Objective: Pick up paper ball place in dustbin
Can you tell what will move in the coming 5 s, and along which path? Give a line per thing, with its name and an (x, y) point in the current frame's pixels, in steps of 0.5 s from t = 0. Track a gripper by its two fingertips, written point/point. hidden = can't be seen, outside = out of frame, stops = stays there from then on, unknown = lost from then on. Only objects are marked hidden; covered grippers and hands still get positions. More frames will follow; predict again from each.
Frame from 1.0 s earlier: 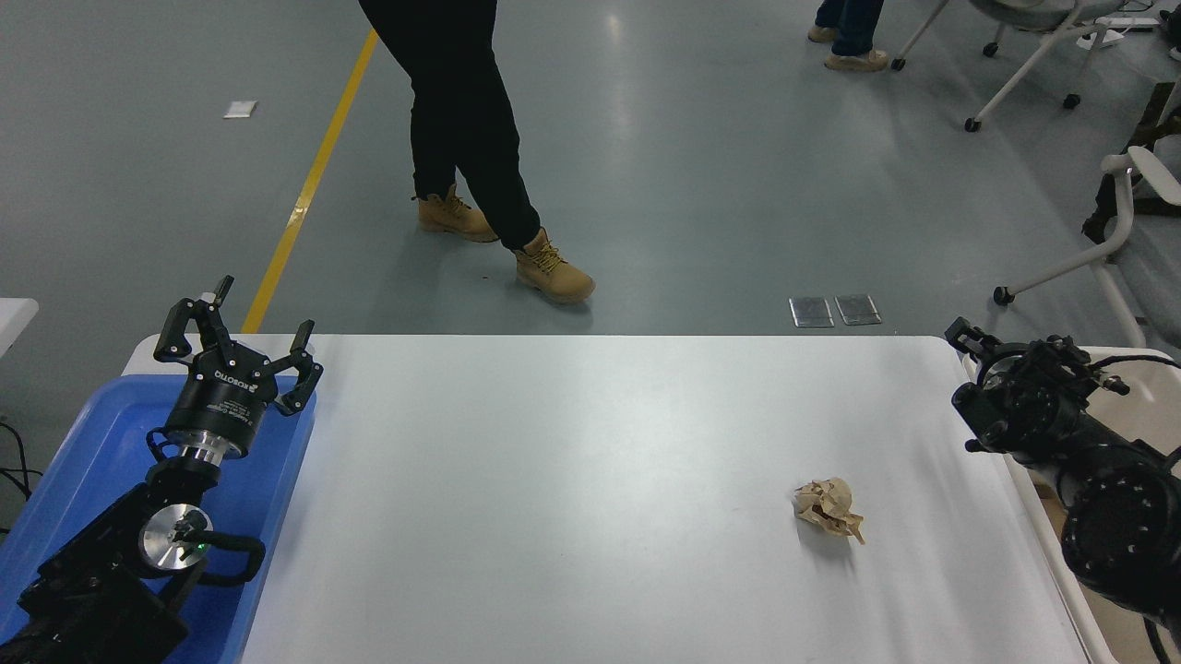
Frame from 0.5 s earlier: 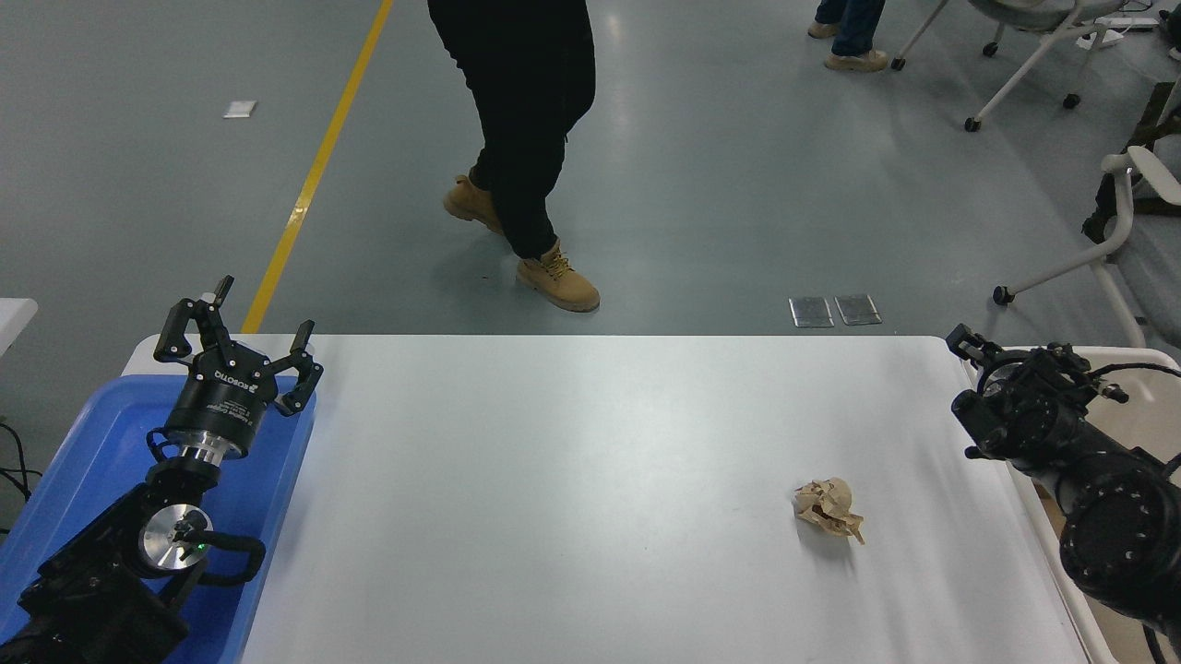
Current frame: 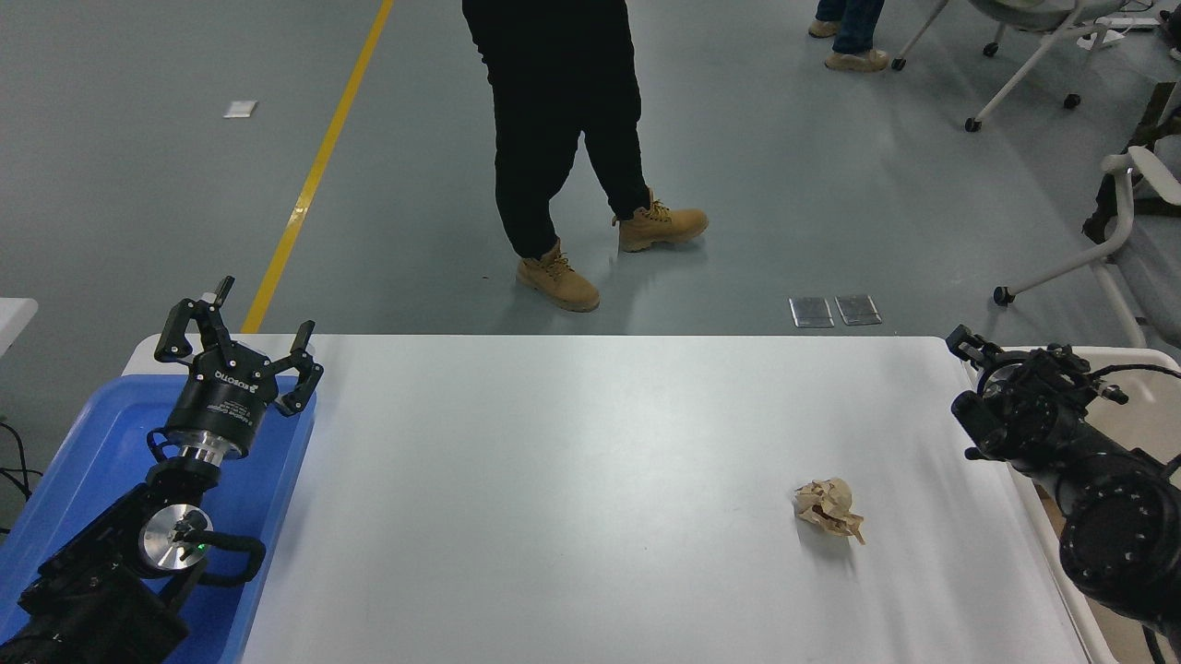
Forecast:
crumpled brown paper ball: (829, 507) (829, 507) (829, 507) (829, 507) (829, 507) (829, 507) (829, 507) (829, 509) (827, 513) (833, 471) (853, 377)
robot's right gripper: (981, 342)/(1043, 388) (986, 339)/(1048, 385) (987, 334)/(1050, 379) (975, 323)/(1048, 363) (897, 375)/(984, 395) (818, 418)/(902, 438) (791, 459)/(867, 481) (793, 481)/(866, 505) (821, 504)/(826, 506) (829, 476)/(829, 476) (852, 361)/(852, 361)

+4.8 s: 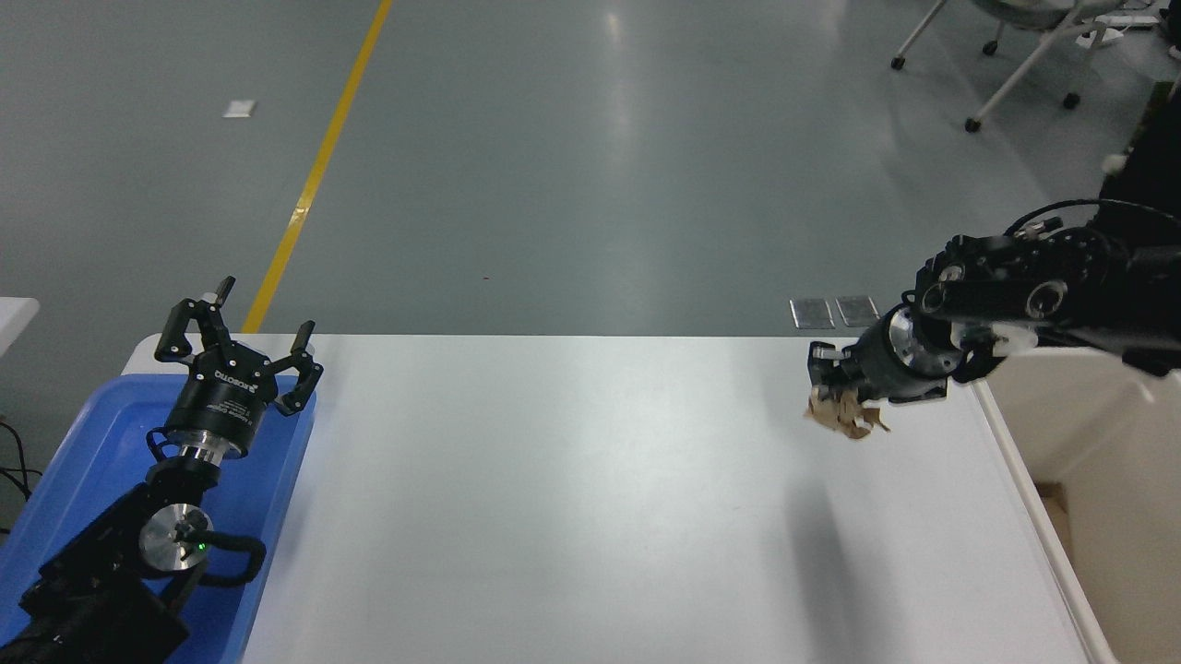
crumpled brown paper ball: (843, 409) (870, 323) (886, 278) (996, 259) (1110, 309) (1174, 382) hidden hidden hidden hidden hidden
robot's right gripper: (839, 410)/(839, 410) (873, 299)/(873, 299) (884, 263)/(884, 263) (952, 230)/(952, 230) (1136, 274)/(1136, 274) outside outside outside (1158, 423)/outside (1033, 294)/(1096, 348) (914, 292)/(998, 331)

